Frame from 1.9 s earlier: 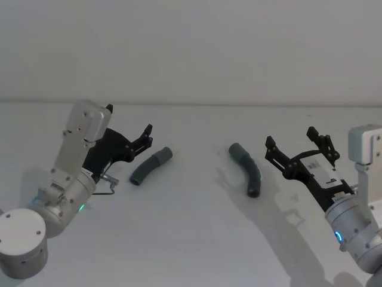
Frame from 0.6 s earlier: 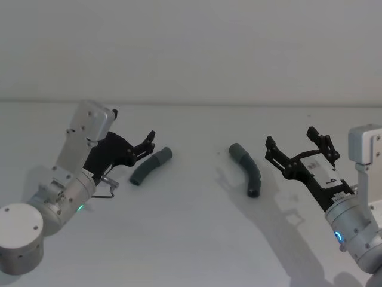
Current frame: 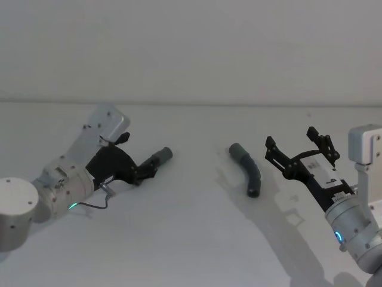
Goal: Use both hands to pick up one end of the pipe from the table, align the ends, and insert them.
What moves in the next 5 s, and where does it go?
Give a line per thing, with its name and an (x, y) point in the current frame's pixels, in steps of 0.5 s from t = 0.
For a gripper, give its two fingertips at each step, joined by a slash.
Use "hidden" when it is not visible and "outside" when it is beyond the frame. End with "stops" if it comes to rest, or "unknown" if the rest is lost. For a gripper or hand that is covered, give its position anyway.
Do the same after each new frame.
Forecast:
robot's left gripper: (129, 134)/(157, 160) (134, 141)/(159, 168) (135, 145)/(160, 169) (136, 146)/(162, 167) (141, 146)/(166, 167) (144, 146)/(169, 166) (147, 148)/(172, 168) (153, 152)/(169, 165) (157, 155)/(165, 162) stops

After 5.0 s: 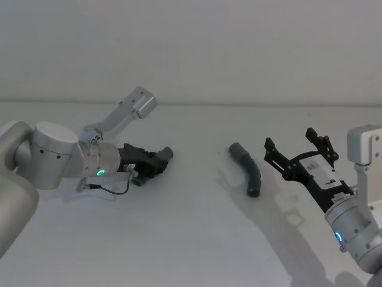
gray pipe with white connector: (156, 163) (156, 163) (156, 163) (156, 163) (156, 163) (156, 163) (156, 163) (156, 163) (156, 163) (156, 162) (157, 153)
gray corrugated pipe with socket: (249, 167) (249, 167) (249, 167) (249, 167) (249, 167) (249, 167) (249, 167) (246, 168) (239, 168) (240, 167) (241, 158)
robot's right gripper: (268, 141)/(308, 131) (254, 161)/(289, 146) (243, 173)/(273, 156) (237, 169)/(266, 153) (232, 169)/(260, 154) (228, 171)/(256, 156) (226, 173)/(254, 159) (229, 171)/(249, 161) (236, 169)/(244, 165) (236, 169)/(244, 165) (236, 164)/(244, 160)

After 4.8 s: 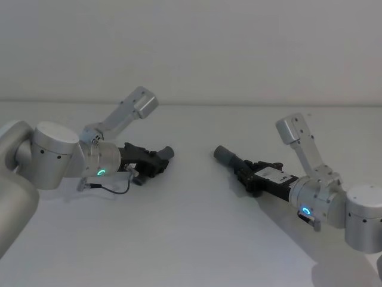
gray pipe with white connector: (156, 162) (157, 139) (158, 117) (163, 109) (170, 116) (173, 123) (175, 131) (178, 137) (179, 139) (177, 140) (175, 141)
gray corrugated pipe with socket: (240, 167) (244, 145) (248, 123) (249, 126) (248, 139) (248, 143) (248, 146) (248, 146) (247, 143) (244, 142) (242, 143)
robot's left gripper: (158, 155)/(166, 162) (159, 136)/(168, 144) (160, 107)/(168, 117) (169, 100)/(176, 111) (177, 106)/(181, 119) (181, 120)/(182, 134) (182, 126)/(182, 140) (186, 130)/(186, 144) (188, 134)/(188, 148) (186, 133)/(186, 147) (186, 135)/(184, 149)
robot's right gripper: (236, 169)/(244, 165) (238, 149)/(247, 145) (244, 122)/(253, 116) (247, 127)/(253, 120) (247, 142)/(252, 133) (246, 147)/(251, 138) (246, 151)/(251, 142) (245, 149)/(250, 140) (245, 144)/(249, 135) (243, 145)/(247, 135) (242, 146)/(246, 136)

